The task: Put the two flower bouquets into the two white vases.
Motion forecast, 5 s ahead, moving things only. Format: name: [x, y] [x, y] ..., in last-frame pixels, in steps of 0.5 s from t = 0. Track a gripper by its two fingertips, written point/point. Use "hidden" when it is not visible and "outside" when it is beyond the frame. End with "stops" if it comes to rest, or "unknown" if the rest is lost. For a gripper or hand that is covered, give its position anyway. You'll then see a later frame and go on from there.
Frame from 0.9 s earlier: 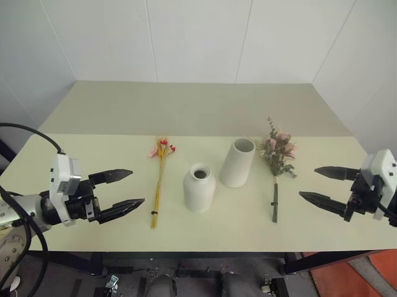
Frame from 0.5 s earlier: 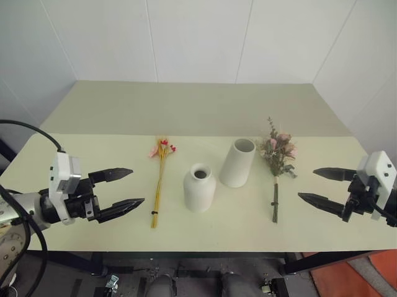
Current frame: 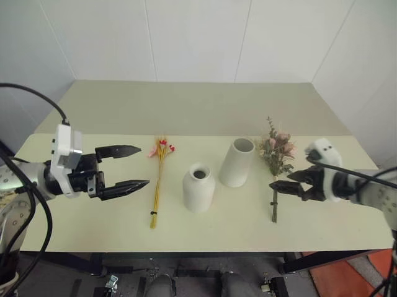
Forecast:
pink rose bouquet: [277, 162] [285, 110] [293, 57] [276, 43] [240, 88] [241, 102] [241, 103] stops
yellow wheat and flower bouquet: [159, 176] [157, 177] [154, 177] [154, 177] [155, 177] [158, 176] [156, 167] [147, 117] [169, 51] [204, 59] [218, 91]
left gripper: [141, 149]/[150, 181] [146, 147]/[153, 179] [150, 144]/[157, 176] [152, 144]/[158, 176] [153, 145]/[158, 177] [150, 165]/[161, 185] [153, 166]/[162, 174] [141, 125]/[146, 127] [169, 48]/[174, 48] [205, 65]/[210, 66] [211, 96]/[222, 102]
right gripper: [287, 176]/[269, 185] [284, 138]/[271, 143] [281, 100]/[273, 101] [263, 90]/[257, 91] [236, 121]/[231, 122] [265, 138]/[246, 152] [274, 134]/[258, 156] [274, 152]/[266, 179] [283, 163]/[280, 194] [286, 168]/[284, 199] [287, 167]/[284, 199]

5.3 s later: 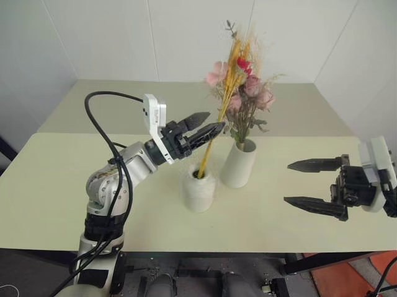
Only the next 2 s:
yellow wheat and flower bouquet: [223, 111] [211, 123] [206, 131] stops
left gripper: [210, 113]/[225, 123] [169, 124]/[184, 144] [133, 139]/[143, 168] [123, 147]/[131, 180] [125, 145]/[133, 179]
right gripper: [287, 166]/[283, 198] [288, 165]/[285, 197] [293, 165]/[289, 196] [303, 163]/[298, 193] [308, 161]/[303, 191]

